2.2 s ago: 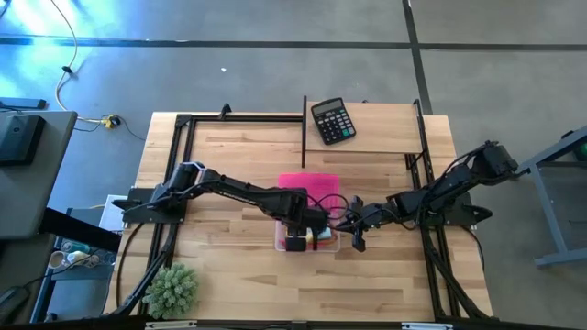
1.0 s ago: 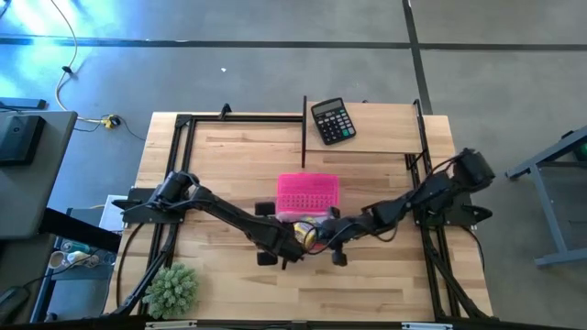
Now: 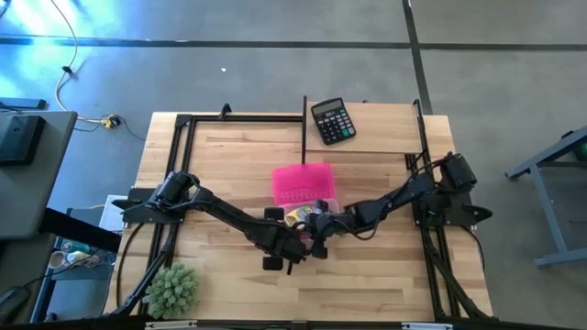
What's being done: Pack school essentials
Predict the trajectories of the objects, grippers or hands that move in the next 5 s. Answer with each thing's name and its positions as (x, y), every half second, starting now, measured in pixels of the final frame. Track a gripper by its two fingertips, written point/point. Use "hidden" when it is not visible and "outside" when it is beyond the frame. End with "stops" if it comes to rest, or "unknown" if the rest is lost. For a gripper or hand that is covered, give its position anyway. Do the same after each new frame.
robot's left gripper: (278, 233)/(277, 240) (272, 227)/(272, 235) (264, 204)/(266, 211) (267, 175)/(270, 181) (261, 168)/(265, 173) (259, 172)/(264, 177) (259, 171)/(263, 176) (259, 171)/(263, 176) (259, 171)/(263, 176) (259, 171)/(263, 176) (258, 176)/(260, 182)
robot's right gripper: (301, 233)/(301, 232) (307, 226)/(307, 225) (323, 189)/(323, 188) (343, 161)/(345, 157) (341, 167)/(348, 159) (332, 172)/(340, 166) (331, 178)/(339, 174) (328, 178)/(336, 174) (327, 178)/(335, 175) (328, 177)/(331, 176) (330, 177)/(331, 177)

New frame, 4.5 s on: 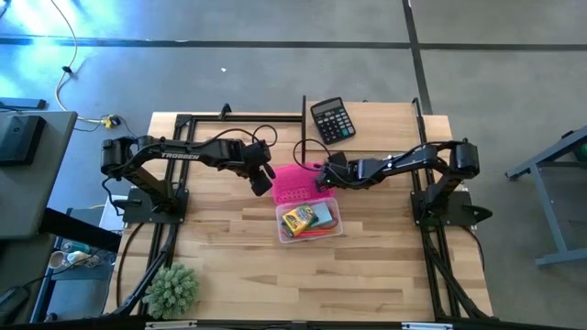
robot's left gripper: (259, 171)/(263, 176) (258, 176)/(260, 182) (255, 170)/(258, 176) (254, 165)/(256, 170) (258, 169)/(259, 173) (266, 176)/(267, 180) (271, 180)/(272, 184) (274, 186)/(275, 190) (274, 175)/(275, 180) (280, 169)/(281, 178) (276, 171)/(277, 181)

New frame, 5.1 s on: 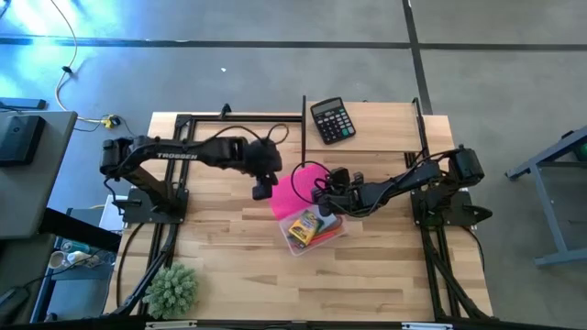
robot's right gripper: (326, 177)/(326, 177) (326, 176)/(326, 176) (326, 176)/(326, 176) (325, 176)/(325, 176) (325, 176)/(325, 176) (324, 176)/(328, 175) (324, 176)/(328, 174) (328, 165)/(332, 162) (325, 170)/(327, 166) (322, 176)/(324, 172) (318, 180)/(319, 176)

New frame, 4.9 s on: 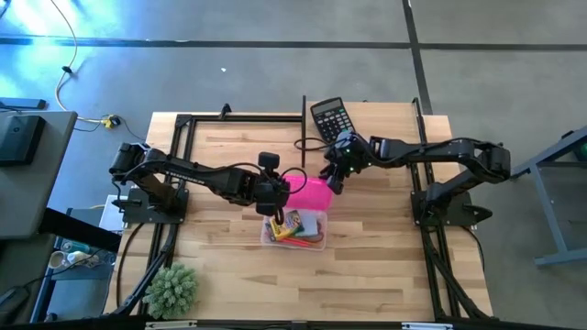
robot's left gripper: (281, 177)/(281, 177) (281, 177)/(281, 177) (281, 176)/(281, 177) (283, 176)/(283, 177) (283, 176)/(283, 177) (283, 177)/(283, 177) (283, 177)/(283, 177) (283, 177)/(283, 177) (283, 177)/(283, 177) (283, 181)/(284, 181) (284, 197)/(284, 197)
robot's right gripper: (319, 179)/(320, 175) (319, 178)/(320, 174) (326, 178)/(327, 174) (321, 187)/(321, 183) (321, 178)/(322, 174) (325, 200)/(326, 195) (318, 246)/(318, 241) (318, 266)/(318, 262) (318, 262)/(318, 257) (317, 250)/(318, 246) (313, 237)/(315, 233)

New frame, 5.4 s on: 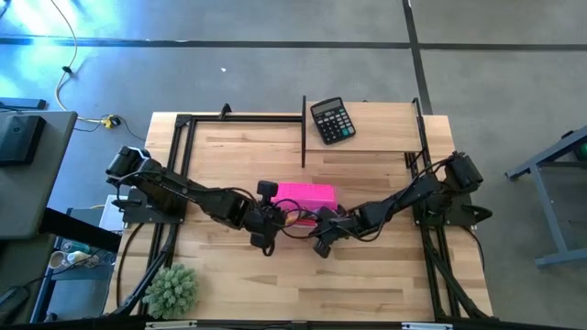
robot's left gripper: (282, 210)/(282, 210) (281, 211)/(281, 211) (279, 211)/(279, 211) (284, 209)/(284, 209) (286, 211)/(286, 211) (286, 215)/(286, 215) (286, 216)/(286, 216) (285, 210)/(285, 210) (280, 199)/(280, 199) (273, 194)/(273, 194) (254, 189)/(254, 189)
robot's right gripper: (313, 235)/(315, 231) (315, 245)/(316, 242) (314, 263)/(316, 259) (310, 226)/(312, 222) (317, 218)/(319, 214) (320, 216)/(322, 213) (321, 217)/(323, 213) (321, 212)/(322, 208) (327, 199)/(327, 194) (339, 185)/(340, 179) (342, 186)/(343, 182)

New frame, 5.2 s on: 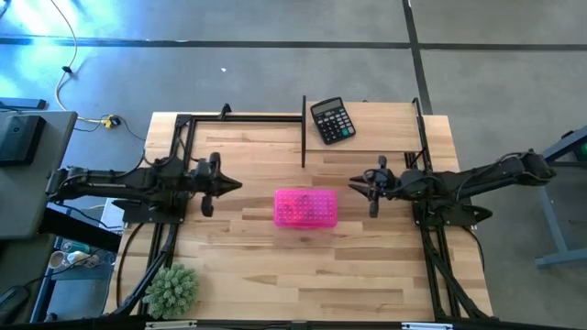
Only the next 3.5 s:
robot's left gripper: (244, 185)/(244, 185) (230, 186)/(230, 186) stops
robot's right gripper: (347, 185)/(348, 180) (359, 185)/(360, 181) stops

